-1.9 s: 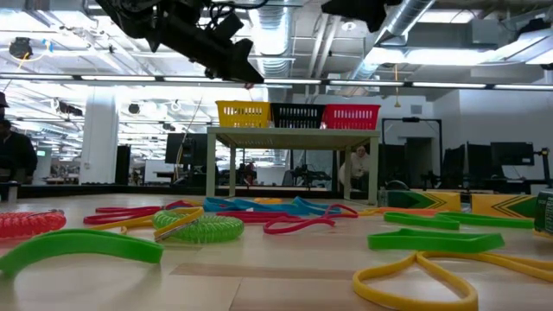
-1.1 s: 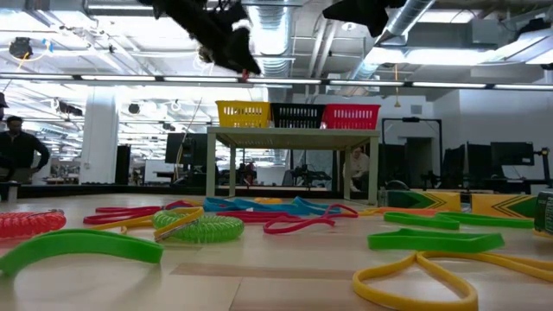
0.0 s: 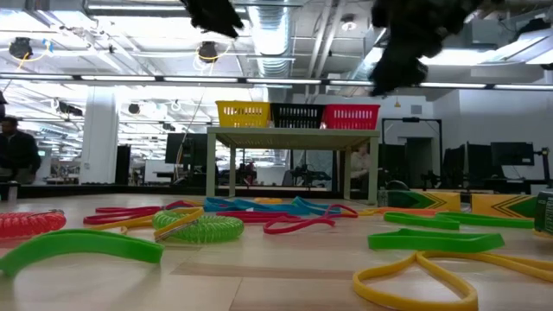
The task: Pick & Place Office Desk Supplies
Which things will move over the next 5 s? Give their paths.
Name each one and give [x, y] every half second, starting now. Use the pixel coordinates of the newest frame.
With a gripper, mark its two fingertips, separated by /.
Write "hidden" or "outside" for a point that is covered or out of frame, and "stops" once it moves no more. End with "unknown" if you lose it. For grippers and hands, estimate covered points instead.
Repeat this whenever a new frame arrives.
orange rubber band: [412, 212] [412, 212] [412, 212] [412, 212] [385, 147] [314, 53] [301, 51] [288, 50] [276, 48] [247, 42] [229, 48]
robot's left gripper: [236, 35]/[241, 27] [205, 9]/outside [189, 37]/[184, 12] [189, 36]/[184, 11] [190, 31]/[184, 4] [218, 28]/outside [274, 38]/[275, 8] [281, 41]/[283, 18] [280, 41]/[280, 41] [251, 17]/[251, 17] [240, 38]/[240, 38]
robot's right gripper: [372, 89]/[374, 102] [411, 171]/[409, 172] [440, 221]/[433, 214] [434, 214]/[434, 214] [385, 131]/[385, 131] [315, 51]/[315, 51] [281, 42]/[281, 42] [280, 31]/[280, 31] [282, 27]/[282, 27] outside outside

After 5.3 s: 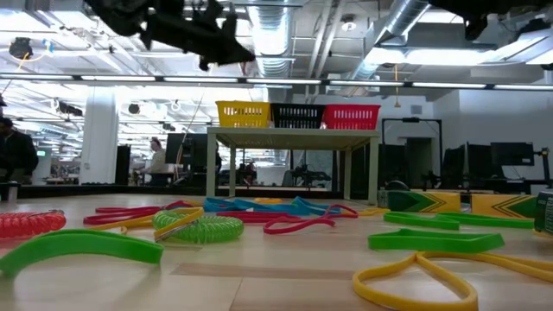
orange rubber band: [243, 63] [247, 98] [242, 84] hidden hidden hidden hidden hidden hidden hidden hidden
robot's left gripper: [254, 60]/[254, 60] [253, 98]/[259, 97] [239, 90]/[249, 88] [244, 90]/[251, 88] [246, 79]/[253, 75] outside [273, 12]/outside [268, 59]/[266, 35] outside [135, 8]/outside [136, 7]/outside
robot's right gripper: outside outside/[429, 6] [432, 3]/[429, 8] [433, 13]/[430, 18] outside/[456, 4] [444, 39]/[440, 44] [448, 28]/[443, 34] [417, 76]/[416, 79] [447, 150]/[438, 151] [463, 189]/[449, 186] [478, 230]/[463, 223]

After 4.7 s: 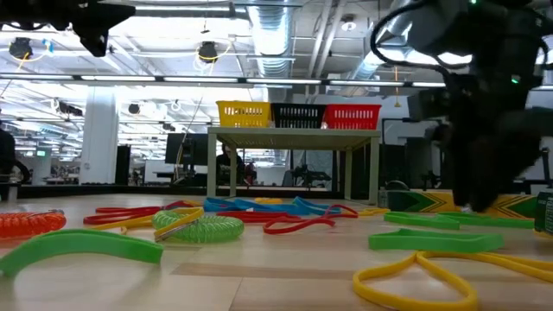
orange rubber band: hidden hidden hidden hidden [329, 75] [315, 54] [311, 53] [283, 44] [249, 54] [245, 90] hidden
yellow and green crayon box: [509, 206] [526, 207] [523, 207] [519, 207] stops
robot's left gripper: [135, 10]/outside [136, 6]/outside [137, 5]/outside [185, 38]/[186, 20] [275, 36]/[282, 12] [308, 47]/[316, 25] [310, 44]/[311, 42] [293, 42]/[293, 42] [254, 52]/[254, 52] [251, 94]/[252, 93] [242, 91]/[252, 89]
robot's right gripper: [476, 217]/[459, 211] [472, 227]/[471, 226] [428, 170]/[428, 170] [357, 80]/[357, 80] [315, 61]/[315, 61] [305, 37]/[305, 37] [304, 32]/[304, 32] outside outside outside outside

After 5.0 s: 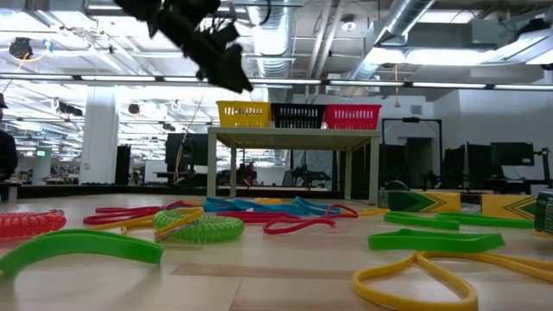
robot's left gripper: [242, 91]/[252, 89] [221, 44]/[224, 34] [245, 98]/[249, 93] [272, 152]/[278, 157] [256, 172]/[260, 177] [224, 170]/[239, 172] [213, 186]/[228, 190] [257, 130]/[259, 118] [238, 104]/[235, 86] [166, 57]/[146, 25] [120, 69]/[94, 33]
robot's right gripper: outside outside [427, 15]/[428, 25] [428, 20]/[428, 31] [430, 17]/[429, 29] [430, 19]/[429, 30] [431, 22]/[430, 32] [430, 28]/[427, 39] [401, 86]/[397, 89] [382, 113]/[381, 118] [457, 223]/[453, 215]

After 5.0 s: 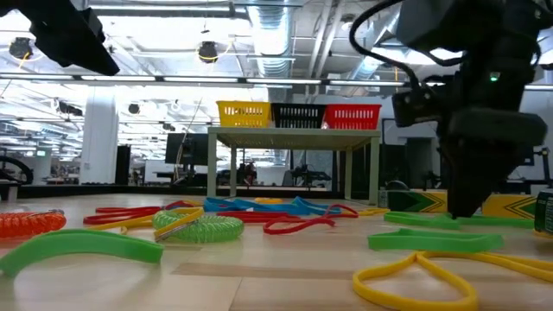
green rubber band: [485, 220] [472, 219] [459, 217] [447, 215] [332, 102] [275, 56] [272, 43] [274, 41] [270, 44] [250, 49] [246, 75]
robot's left gripper: [120, 69]/[94, 33] [136, 65]/[113, 41] [130, 66]/[108, 48] [139, 45]/[123, 22] [180, 30]/[173, 12] [220, 38]/[216, 20] [249, 37]/[248, 20] [266, 38]/[267, 24] [266, 42]/[266, 42] [249, 35]/[249, 35] [248, 64]/[248, 64]
robot's right gripper: [457, 223]/[453, 215] [455, 221]/[451, 214] [427, 218]/[426, 212] [417, 214]/[417, 214] [305, 92]/[305, 92] [267, 41]/[267, 41] [263, 32]/[263, 32] [264, 30]/[264, 30] [264, 28]/[264, 28] [259, 17]/[272, 23] outside

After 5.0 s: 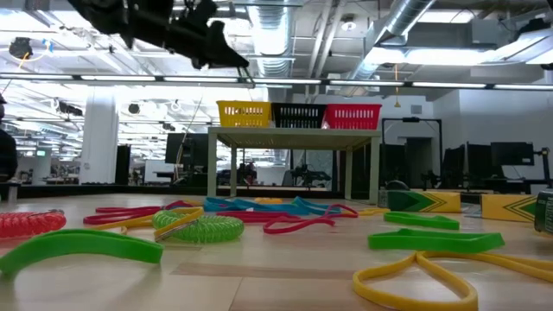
green rubber band: [246, 75] [251, 96] [250, 100] [248, 94] [245, 98] hidden hidden hidden hidden hidden hidden
robot's left gripper: [248, 64]/[248, 64] [257, 90]/[257, 90] [254, 91]/[259, 91] [251, 85]/[258, 84] [248, 84]/[254, 82] [242, 53]/[248, 49] [206, 2]/outside outside [153, 19]/outside [151, 25]/outside [151, 25]/outside
robot's right gripper: outside outside outside outside outside outside outside [365, 58]/[370, 63] [405, 182]/[411, 179] [418, 213]/[427, 209] [415, 226]/[426, 221]

